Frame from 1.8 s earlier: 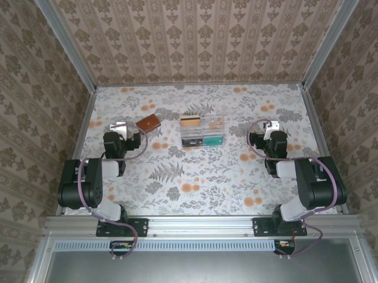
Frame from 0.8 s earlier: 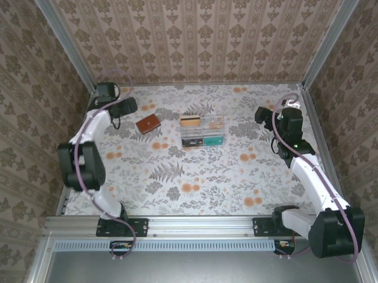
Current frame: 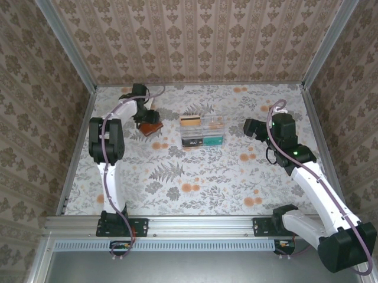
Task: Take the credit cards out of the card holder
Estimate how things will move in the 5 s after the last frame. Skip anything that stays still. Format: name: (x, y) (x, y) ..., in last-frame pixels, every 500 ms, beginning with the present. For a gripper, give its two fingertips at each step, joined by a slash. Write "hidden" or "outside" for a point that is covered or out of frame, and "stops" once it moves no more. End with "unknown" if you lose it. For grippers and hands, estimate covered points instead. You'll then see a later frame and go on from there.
brown leather card holder: (151, 126) (157, 159) (177, 169) (190, 175) (190, 175) (190, 175) (190, 175) (186, 174) (183, 173) (181, 172) (179, 171)
robot's left gripper: (145, 122)/(156, 122) (149, 154)/(160, 154) (176, 174)/(185, 169) (165, 165)/(182, 153) (133, 160)/(150, 149) (134, 164)/(152, 155) (132, 166)/(150, 156) (137, 167)/(153, 158) (162, 162)/(162, 162) (178, 167)/(178, 167) (173, 169)/(180, 163)
robot's right gripper: (249, 122)/(271, 127) (239, 124)/(260, 127) (232, 129)/(253, 130) (219, 139)/(241, 138) (189, 165)/(200, 162) (189, 173)/(195, 171) (188, 174)/(195, 171) (191, 172)/(191, 172) (188, 169)/(188, 169) (185, 168)/(185, 168) (187, 164)/(188, 164)

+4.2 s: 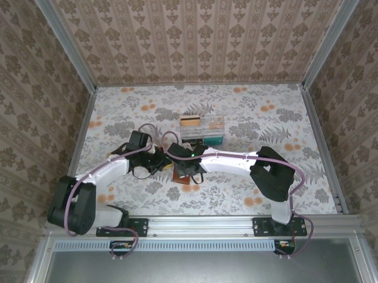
brown leather card holder: (182, 173) (180, 171) (178, 170) (180, 169) (188, 170) (194, 170) (191, 170) (189, 170) (189, 170) (191, 170) (195, 169)
robot's left gripper: (172, 164)/(172, 163) (180, 170)/(180, 170) (157, 157)/(167, 148) (151, 155)/(162, 147) (153, 157)/(165, 149) (165, 161)/(175, 157) (176, 169)/(183, 166) (176, 172)/(182, 170) (179, 171)/(187, 168) (189, 167)/(196, 165) (199, 167)/(206, 164)
robot's right gripper: (186, 169)/(186, 169) (186, 168)/(187, 168) (184, 162)/(184, 162) (185, 155)/(186, 155) (210, 160)/(210, 160) (212, 168)/(212, 168) (209, 169)/(210, 169) (209, 170)/(210, 170) (209, 170)/(209, 170) (210, 169)/(213, 170) (214, 165)/(218, 166)

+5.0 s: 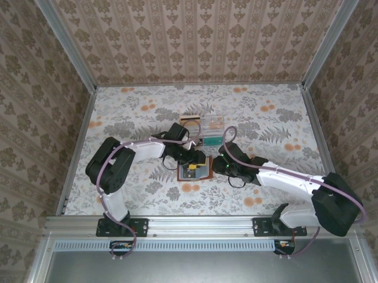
robot's left gripper: (199, 167)/(206, 164) (199, 166)/(207, 163) (190, 153)/(197, 150) (176, 169)/(182, 167) (179, 170)/(184, 167) (182, 171)/(185, 169) (183, 170)/(184, 169) (183, 170)/(184, 170) (183, 170)/(184, 170) (180, 170)/(183, 169) (180, 172)/(182, 171)
robot's right gripper: (214, 165)/(218, 166) (206, 166)/(210, 167) (202, 166)/(205, 167) (202, 164)/(204, 164) (205, 168)/(206, 168) (205, 169)/(207, 169) (196, 161)/(199, 161) (196, 166)/(198, 166) (195, 168)/(197, 168) (197, 169)/(198, 169) (199, 169)/(200, 169)

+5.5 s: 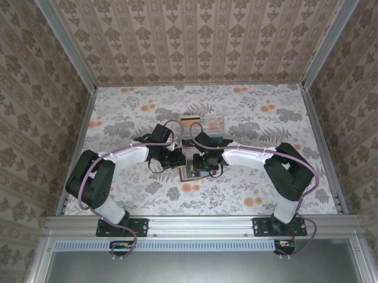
robot's right gripper: (196, 168)/(199, 168) (195, 168)/(197, 168) (196, 169)/(198, 169) (196, 168)/(200, 168) (199, 167)/(203, 168) (200, 167)/(204, 167) (198, 167)/(203, 168) (194, 166)/(199, 167) (194, 160)/(200, 161) (194, 164)/(199, 164) (196, 166)/(200, 167)

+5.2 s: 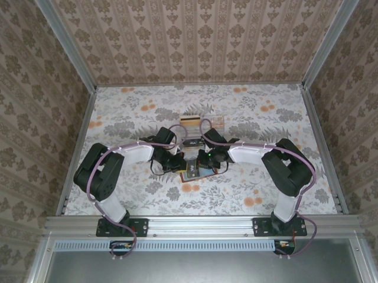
black VIP card: (193, 169) (196, 168) (195, 168) (196, 168) (201, 167) (205, 158) (199, 141) (196, 142) (194, 145) stops
robot's left gripper: (186, 171)/(186, 171) (185, 171)/(185, 171) (185, 171)/(185, 171) (185, 171)/(186, 171) (185, 171)/(185, 171) (185, 170)/(185, 170) (168, 150)/(176, 146) (137, 143)/(152, 133) (130, 144)/(145, 133) stops
robot's right gripper: (198, 166)/(198, 166) (202, 165)/(202, 165) (199, 165)/(202, 166) (199, 166)/(200, 166) (207, 163)/(208, 163) (211, 159)/(211, 159) (204, 134)/(205, 134) (191, 140)/(192, 139) (190, 139)/(190, 139) (190, 142)/(190, 142) (190, 143)/(190, 143)

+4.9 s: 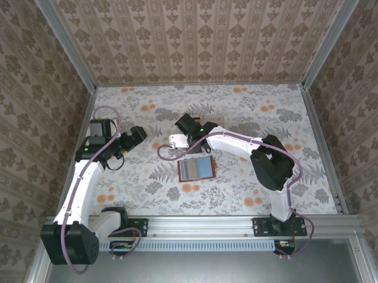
robot's left gripper: (129, 146)/(144, 135) (129, 147)/(144, 135) (129, 148)/(144, 136) (129, 149)/(144, 136) (140, 150)/(153, 140) (169, 160)/(179, 155) (181, 168)/(190, 164) (184, 171)/(193, 168) (184, 172)/(194, 168) (190, 169)/(199, 166) (191, 169)/(201, 165)
robot's right gripper: (190, 142)/(190, 142) (190, 144)/(190, 140) (191, 140)/(191, 135) (191, 139)/(191, 133) (193, 137)/(196, 131) (203, 157)/(206, 156) (213, 173)/(216, 172) stops

